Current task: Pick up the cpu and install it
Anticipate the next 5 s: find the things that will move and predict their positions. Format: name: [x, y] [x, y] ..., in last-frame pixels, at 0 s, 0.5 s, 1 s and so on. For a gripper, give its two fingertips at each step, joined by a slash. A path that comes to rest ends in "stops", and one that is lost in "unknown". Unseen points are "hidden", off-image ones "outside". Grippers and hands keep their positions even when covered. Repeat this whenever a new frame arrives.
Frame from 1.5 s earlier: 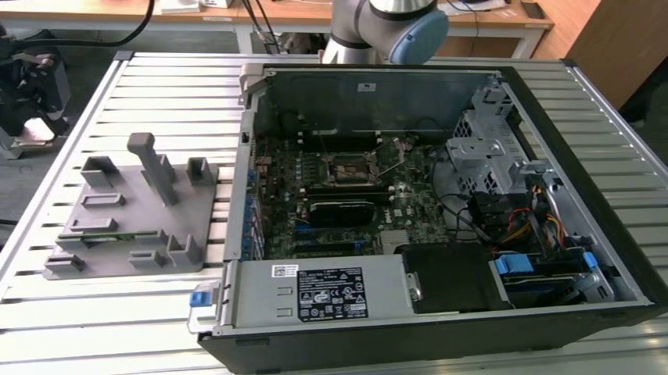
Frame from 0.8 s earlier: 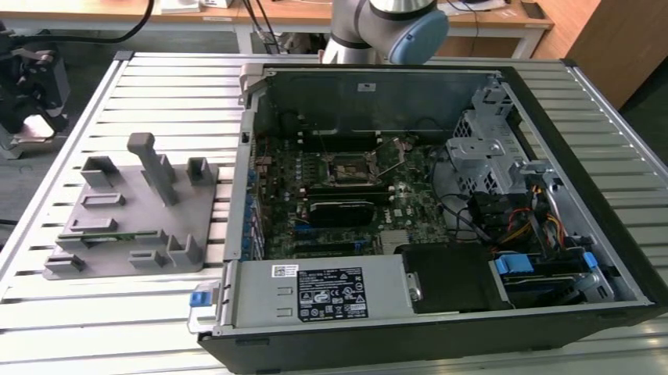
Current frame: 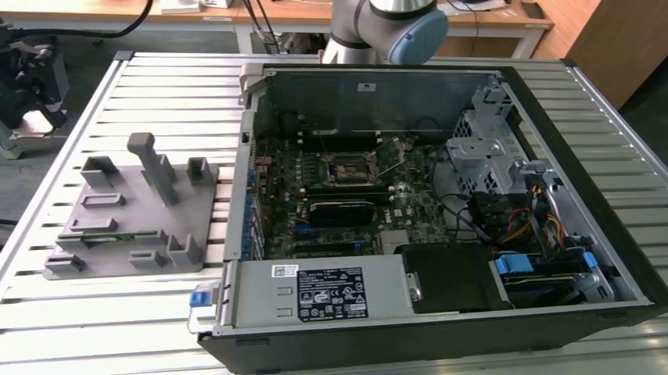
silver square CPU: [32, 124] [32, 121] [31, 117] [30, 114] [29, 111] [28, 107] [27, 103] [25, 99] [24, 93] [22, 87] [18, 80]
gripper: [60, 132]/[23, 132] [59, 129]/[22, 129] [59, 126]/[21, 126] [58, 122]/[20, 123] [57, 119]/[19, 119] [56, 115]/[18, 115] [55, 111]/[17, 112] [54, 107]/[16, 107] [53, 102]/[14, 102] [50, 96]/[11, 96] [47, 88]/[8, 88]

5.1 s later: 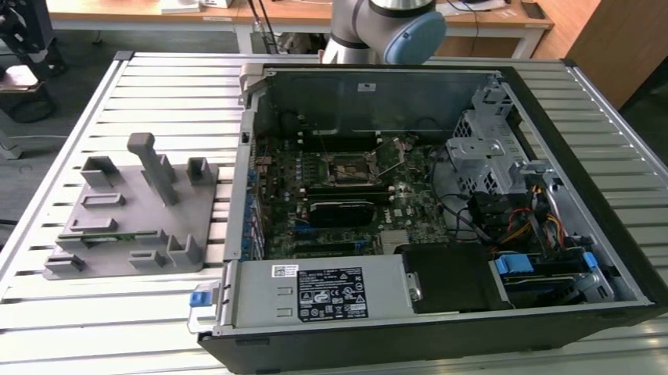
silver square CPU: [18, 78] [19, 74] [19, 69] [23, 66] [41, 65] [60, 65] [72, 65] [84, 65] [96, 65] [107, 66] [113, 66]
gripper: [47, 87]/[7, 87] [44, 80]/[4, 80] [42, 75]/[2, 75] [53, 75]/[13, 75] [71, 74]/[31, 74] [88, 74]/[48, 73] [102, 73]/[64, 73] [115, 74]/[77, 73] [124, 74]/[85, 74] [132, 75]/[94, 75] [139, 75]/[101, 75]

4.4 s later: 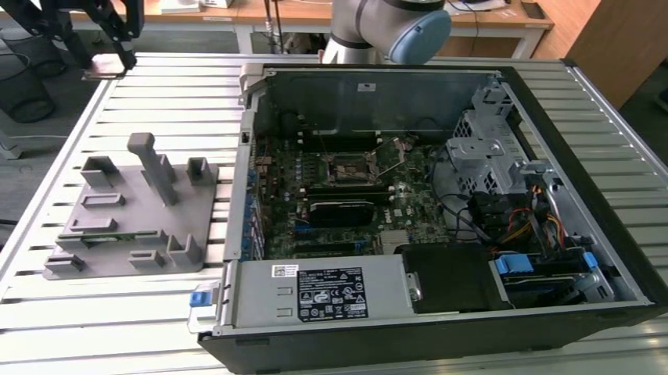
silver square CPU: [105, 66] [112, 66] [118, 66] [124, 66] [130, 66] [134, 66] [138, 67] [140, 67] stops
gripper: [130, 75]/[92, 74] [138, 75]/[100, 75] [144, 75]/[106, 75] [148, 75]/[111, 75] [153, 75]/[116, 75] [158, 76]/[121, 75] [162, 76]/[125, 76] stops

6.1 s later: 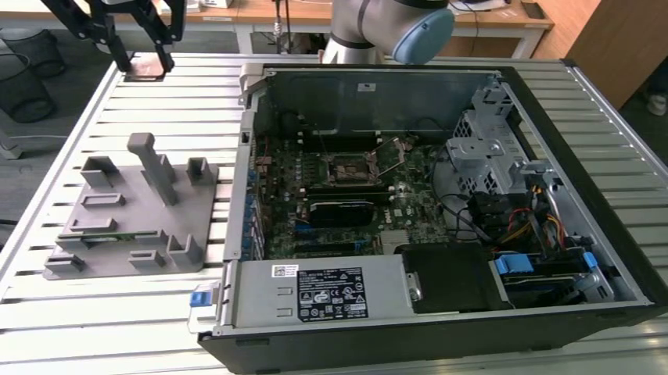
silver square CPU: [146, 67] [147, 67] [148, 67] [148, 68] [150, 68] [151, 68] [154, 68] [158, 68] [161, 69] [168, 69] [175, 69]
gripper: [168, 77]/[131, 77] [169, 77]/[132, 77] [170, 77]/[133, 77] [171, 77]/[134, 77] [173, 78]/[136, 78] [174, 78]/[137, 78] [176, 78]/[140, 78] [179, 78]/[143, 78] [183, 78]/[146, 78] [189, 79]/[153, 78] [195, 79]/[159, 78]

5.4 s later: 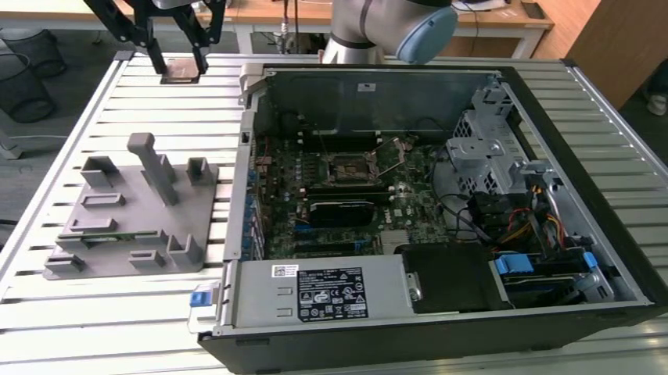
silver square CPU: [181, 70] [196, 70] [211, 70] [227, 71] [232, 74] [239, 77] [254, 77] [268, 77] [282, 77] [295, 77] [307, 77]
gripper: [203, 79]/[167, 78] [218, 79]/[183, 78] [235, 79]/[200, 78] [246, 79]/[212, 79] [251, 83]/[216, 82] [259, 85]/[224, 85] [274, 85]/[239, 85] [289, 85]/[255, 85] [301, 85]/[268, 85] [313, 85]/[279, 85] [324, 84]/[291, 84]

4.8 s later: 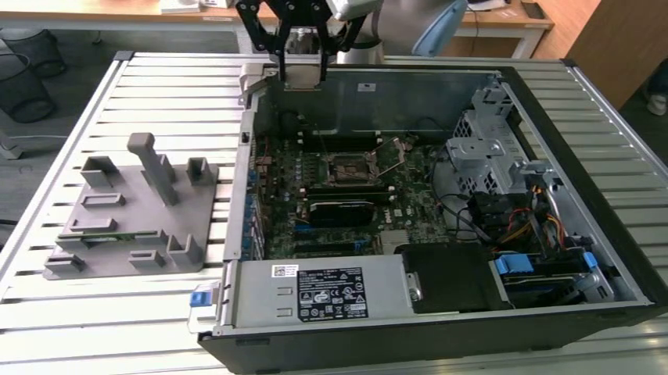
silver square CPU: [303, 77] [314, 76] [325, 76] [338, 76] [348, 76] [356, 76] stops
gripper: [320, 85]/[286, 84] [330, 83]/[297, 83] [341, 83]/[308, 83] [353, 83]/[321, 83] [365, 83]/[333, 83] [371, 83]/[339, 83] stops

